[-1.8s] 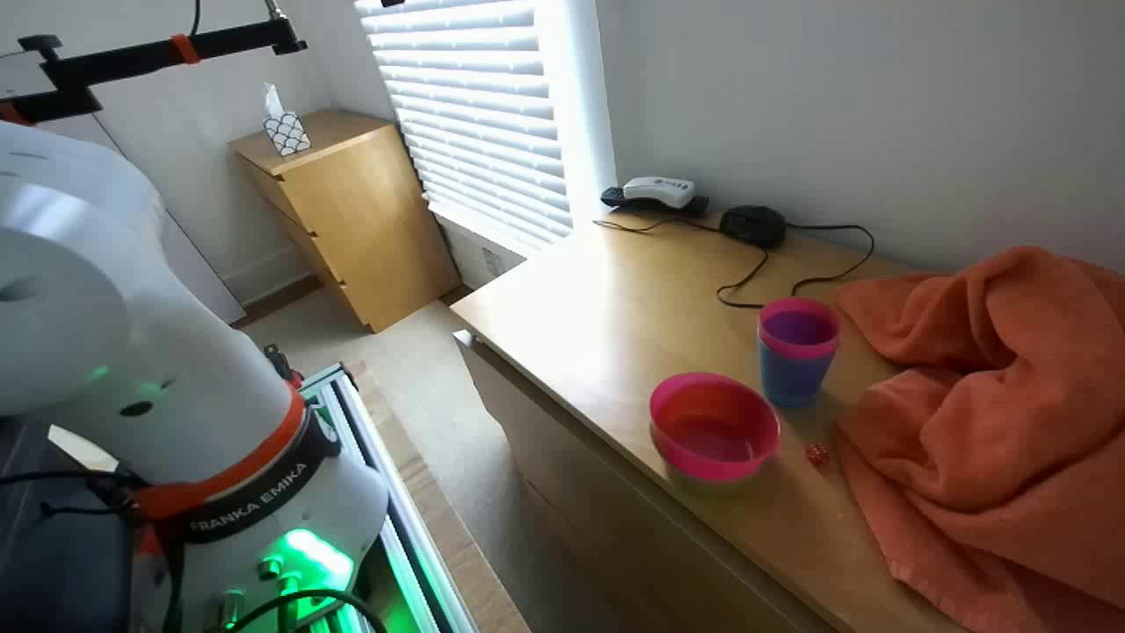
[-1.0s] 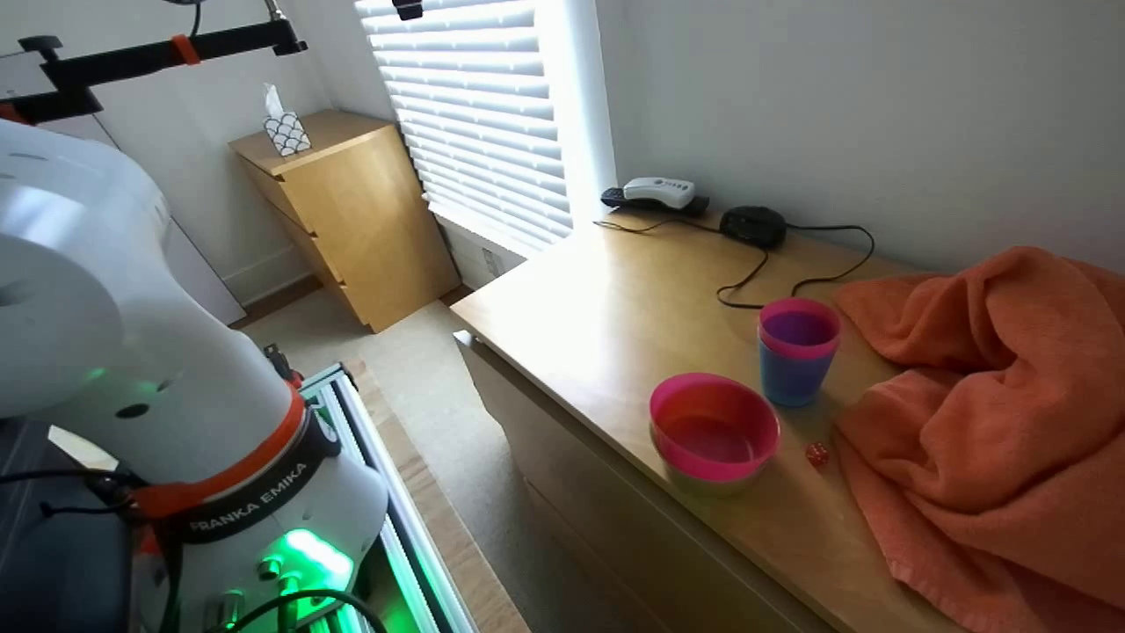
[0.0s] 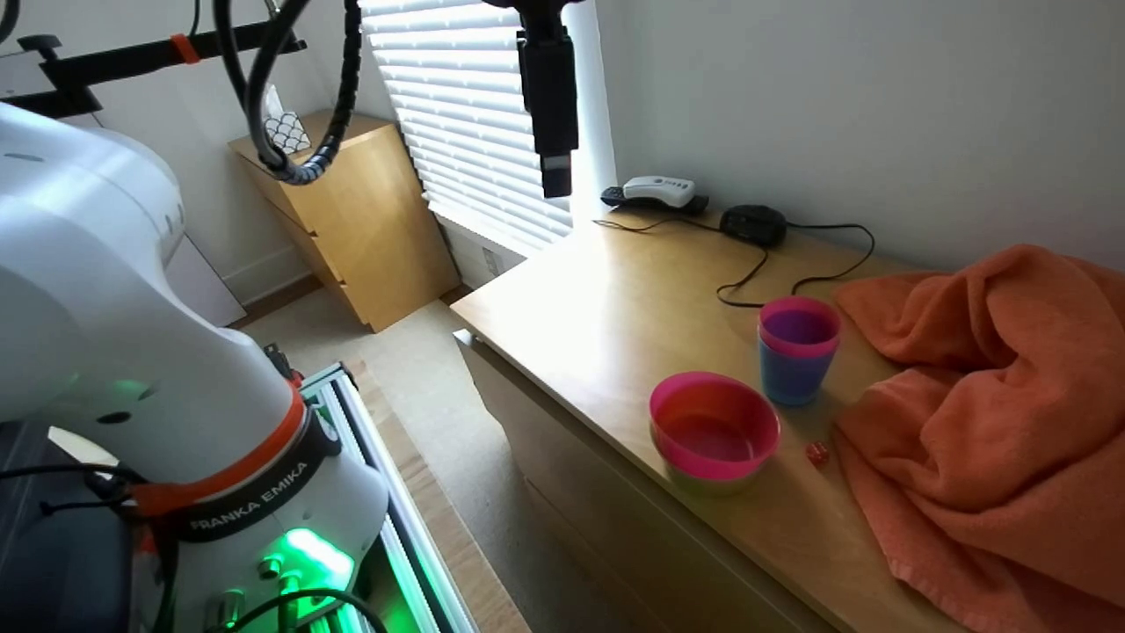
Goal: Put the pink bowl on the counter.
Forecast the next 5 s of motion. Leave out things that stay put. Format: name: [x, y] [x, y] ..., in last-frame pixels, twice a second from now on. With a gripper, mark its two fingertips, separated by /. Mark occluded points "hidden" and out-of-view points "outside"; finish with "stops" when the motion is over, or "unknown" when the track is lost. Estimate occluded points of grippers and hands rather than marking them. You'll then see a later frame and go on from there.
pink bowl: [714, 427] [714, 427] [714, 427] [714, 427] [714, 427] [714, 427] [714, 427] [718, 430] [724, 434] [731, 435] [740, 433]
green bowl: [714, 438] [714, 438] [714, 438] [714, 438] [714, 438] [714, 438] [714, 438] [717, 441] [723, 445] [729, 447] [738, 443]
gripper: [561, 197]/[551, 147] [584, 243]/[557, 195] [639, 333]/[585, 279] [640, 352]/[587, 295] [673, 394]/[615, 336] [696, 408]/[635, 352] [707, 414]/[650, 364] [690, 417]/[656, 386] [685, 415]/[663, 395] [684, 402]/[680, 399] [689, 399]/[682, 393]

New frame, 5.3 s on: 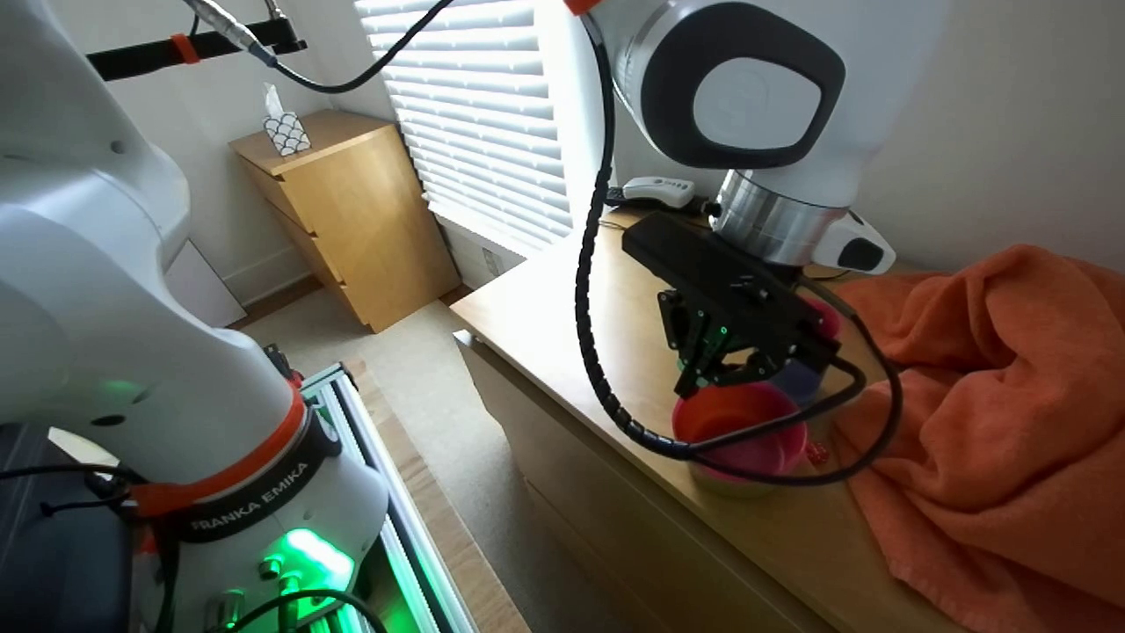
pink bowl: [738, 433] [734, 428] [724, 422] [724, 417] [717, 406] [709, 387] [686, 360] [653, 328] [633, 315] [631, 324] [633, 332]
green bowl: [737, 443] [732, 440] [723, 433] [722, 429] [717, 427] [714, 421] stops
gripper: [685, 396]/[683, 394] [684, 392]/[682, 390] [675, 375]/[674, 374] [689, 366]/[687, 364] [684, 358]/[683, 357] [677, 332]/[676, 331] [663, 314]/[663, 312] [630, 277]/[629, 276] [604, 270]/[603, 269] [609, 287]/[608, 286] [616, 301]/[607, 288]

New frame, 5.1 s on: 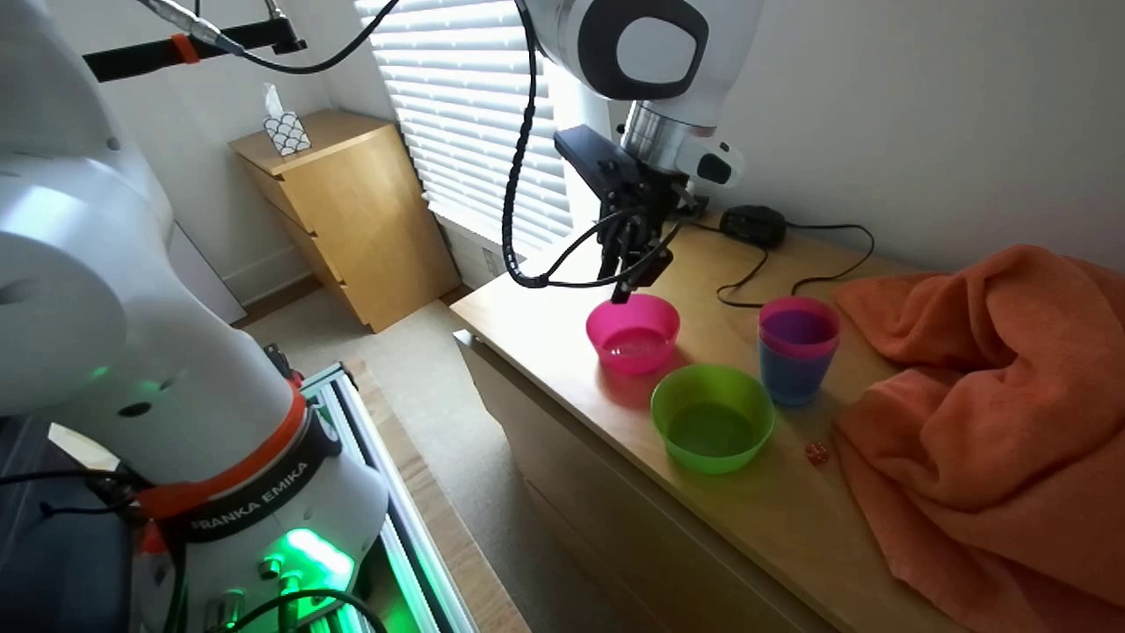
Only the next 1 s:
gripper: [617, 304]/[603, 285] [634, 290]/[602, 251] [669, 274]/[628, 234]

